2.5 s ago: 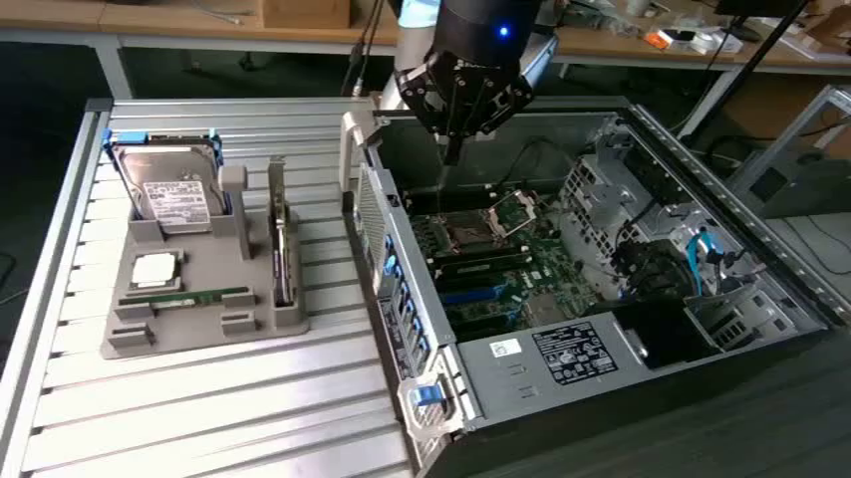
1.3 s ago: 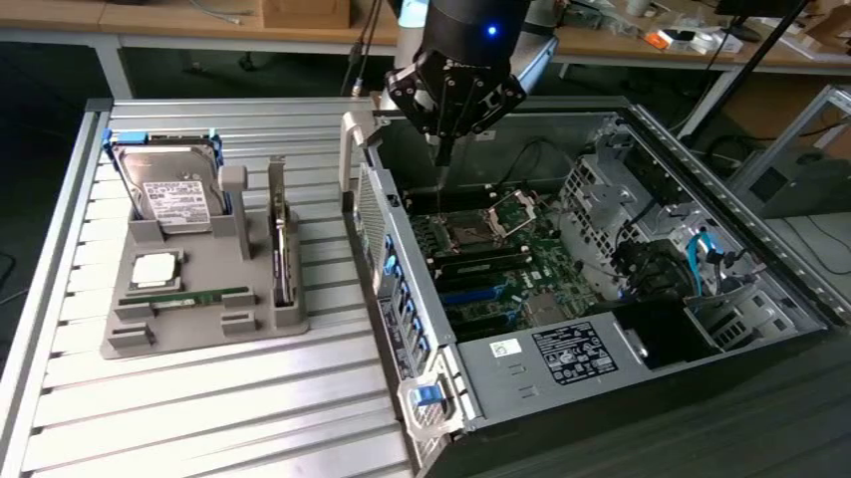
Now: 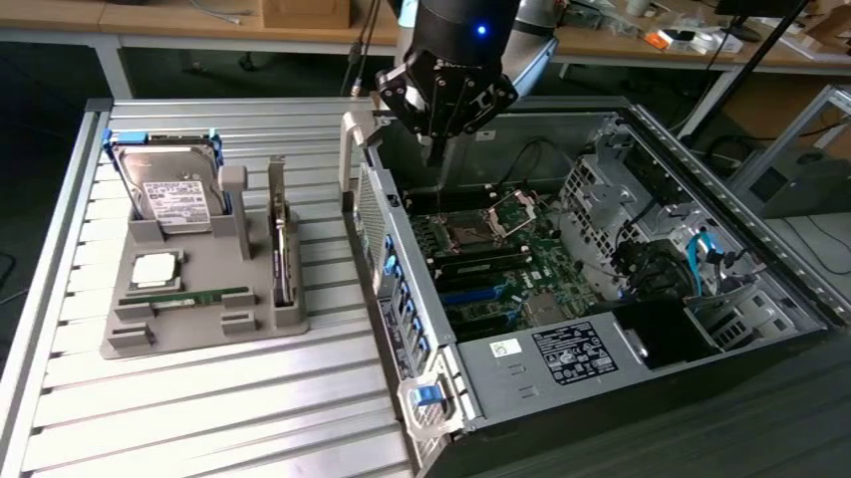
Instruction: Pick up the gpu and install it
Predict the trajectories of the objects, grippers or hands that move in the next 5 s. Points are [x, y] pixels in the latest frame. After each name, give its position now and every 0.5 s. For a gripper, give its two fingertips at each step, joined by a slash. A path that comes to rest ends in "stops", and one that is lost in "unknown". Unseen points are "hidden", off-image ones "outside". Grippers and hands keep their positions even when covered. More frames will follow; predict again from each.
gripper: [431, 158]/[430, 158] [428, 158]/[428, 159] [426, 159]/[426, 159] [424, 159]/[424, 159] [422, 159]/[422, 159] [421, 159]/[420, 159] [419, 159]/[418, 159] [415, 159]/[415, 159] [412, 160]/[411, 160] stops

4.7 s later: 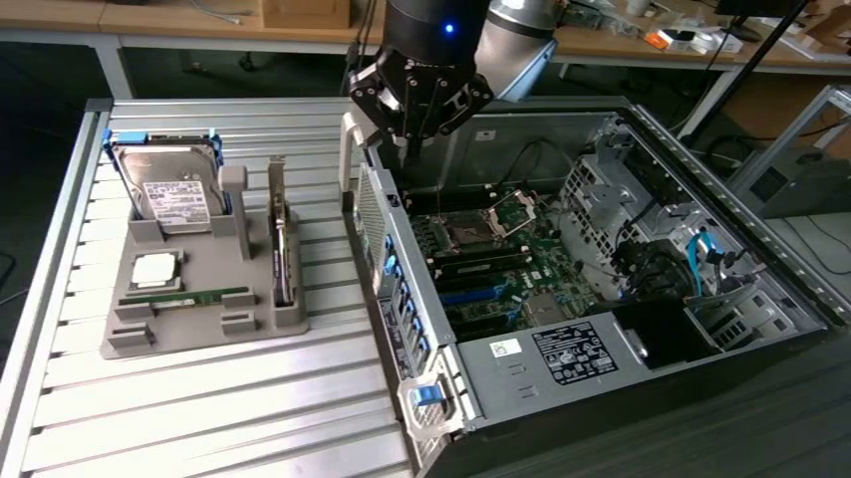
gripper: [408, 160]/[408, 160] [407, 160]/[406, 160] [405, 160]/[404, 160] [403, 160]/[402, 160] [400, 160]/[399, 160] [396, 160]/[396, 160] [394, 161]/[393, 161] [391, 161]/[390, 161] [386, 161]/[385, 161] [381, 161]/[380, 161] [375, 162]/[374, 162]

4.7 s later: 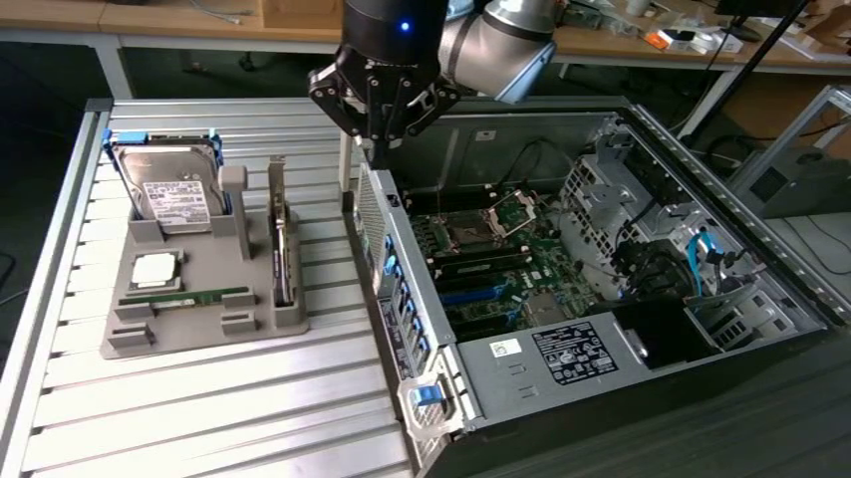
gripper: [379, 161]/[378, 161] [373, 162]/[373, 162] [368, 162]/[367, 162] [362, 162]/[361, 162] [355, 163]/[355, 163] [350, 163]/[349, 163] [346, 163]/[346, 163] [341, 164]/[340, 164] [337, 164]/[336, 164] [331, 164]/[331, 164] [326, 165]/[325, 165]

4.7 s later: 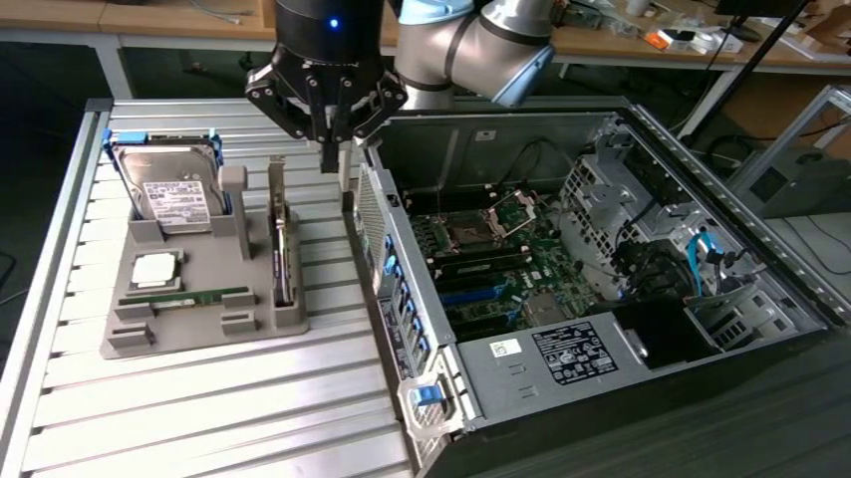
gripper: [329, 164]/[328, 164] [323, 165]/[323, 165] [316, 165]/[316, 165] [311, 165]/[311, 165] [306, 166]/[305, 166] [300, 166]/[300, 166] [294, 166]/[294, 166] [290, 167]/[289, 167] [285, 167]/[284, 167] stops

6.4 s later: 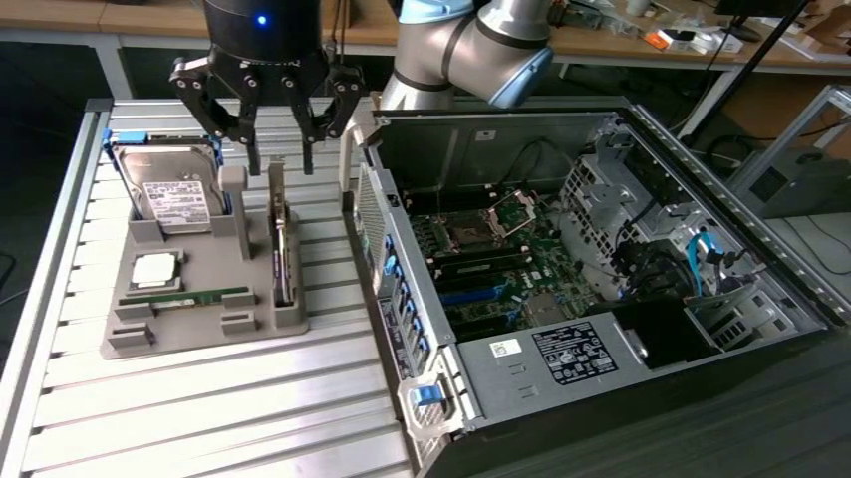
gripper: [301, 166]/[263, 167] [307, 165]/[256, 166] [307, 167]/[256, 168] [307, 170]/[257, 172] [307, 174]/[257, 175] [307, 178]/[258, 179] [307, 180]/[258, 182] [307, 183]/[258, 184] stops

